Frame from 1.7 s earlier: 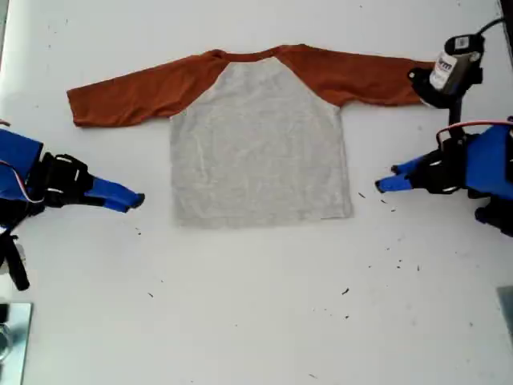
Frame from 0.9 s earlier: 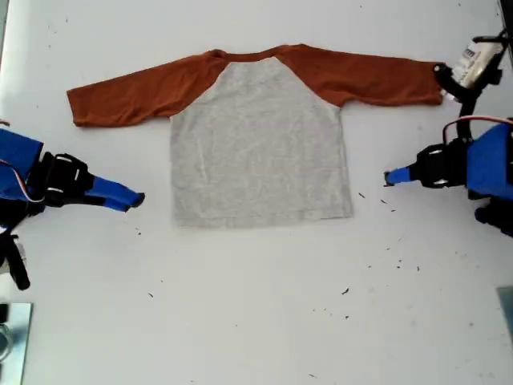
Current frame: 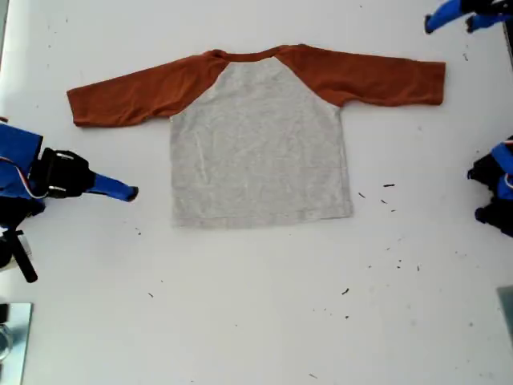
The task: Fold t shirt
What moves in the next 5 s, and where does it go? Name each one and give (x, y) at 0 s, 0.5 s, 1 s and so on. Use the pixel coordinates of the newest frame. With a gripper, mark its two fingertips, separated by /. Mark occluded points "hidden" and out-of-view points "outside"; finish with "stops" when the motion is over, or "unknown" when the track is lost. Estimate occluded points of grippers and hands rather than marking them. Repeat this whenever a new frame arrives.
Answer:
gray shirt with rust-orange sleeves: (257, 128) (257, 128) (269, 126) (268, 123) (255, 129) (252, 132) stops
robot's left gripper: (133, 198)/(133, 198) (132, 201)/(132, 201) (133, 199)/(133, 199) (133, 197)/(133, 197) (133, 197)/(133, 197) (134, 198)/(135, 197) (134, 195)/(134, 195) (124, 192)/(125, 192) (101, 135)/(129, 115) (83, 110)/(108, 87) (98, 110)/(106, 104)
robot's right gripper: (478, 18)/(445, 16) (465, 62)/(437, 60) (457, 62)/(453, 62) (417, 34)/(413, 34) (287, 115)/(277, 119) (322, 107)/(308, 111) (405, 160)/(402, 161) (405, 162)/(402, 162) (400, 159)/(397, 160) stops

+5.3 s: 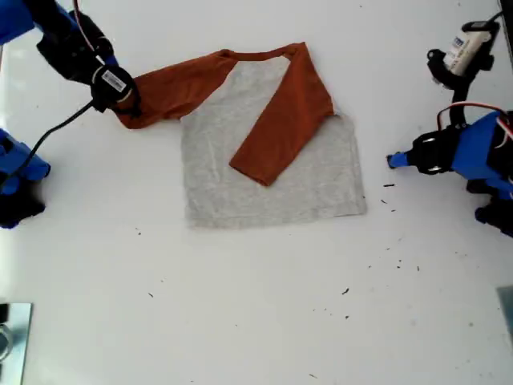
gray shirt with rust-orange sleeves: (253, 136) (255, 137) (255, 137) (255, 137) (255, 137) (255, 137) (255, 136) (255, 136) (263, 140) (270, 143) (270, 143)
robot's left gripper: (113, 87)/(117, 84) (209, 93)/(210, 92) (211, 100)/(212, 100) (129, 113)/(153, 105) (176, 109)/(199, 103) (165, 108)/(184, 103) (155, 103)/(156, 103) (125, 55)/(125, 55) (261, 121)/(265, 120) (272, 138)/(296, 139) (151, 157)/(151, 157)

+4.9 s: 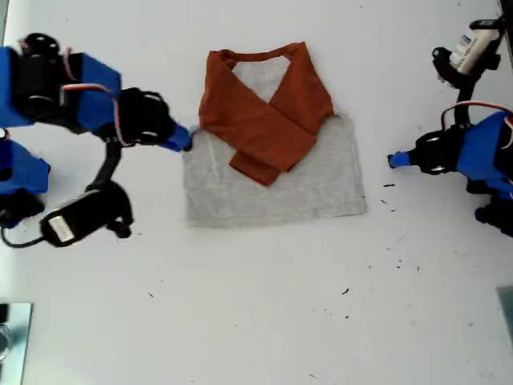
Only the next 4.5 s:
gray shirt with rust-orange sleeves: (270, 143) (270, 143) (270, 143) (270, 143) (270, 143) (270, 156) (267, 172) (251, 125) (240, 105) (239, 103)
robot's left gripper: (187, 146)/(188, 146) (128, 181)/(128, 181) (131, 186)/(131, 186) (154, 211)/(181, 210) (182, 210)/(205, 209) (199, 207)/(200, 207) (201, 273)/(201, 273) (195, 137)/(195, 137) (136, 102)/(153, 86) (141, 173)/(142, 172)
robot's right gripper: (399, 161)/(396, 161) (399, 161)/(396, 161) (404, 162)/(401, 162) (375, 161)/(344, 170) (363, 183)/(339, 190) (350, 189)/(347, 190) (361, 212)/(358, 214) (316, 105)/(312, 106) (392, 66)/(362, 57) (399, 159)/(374, 157)

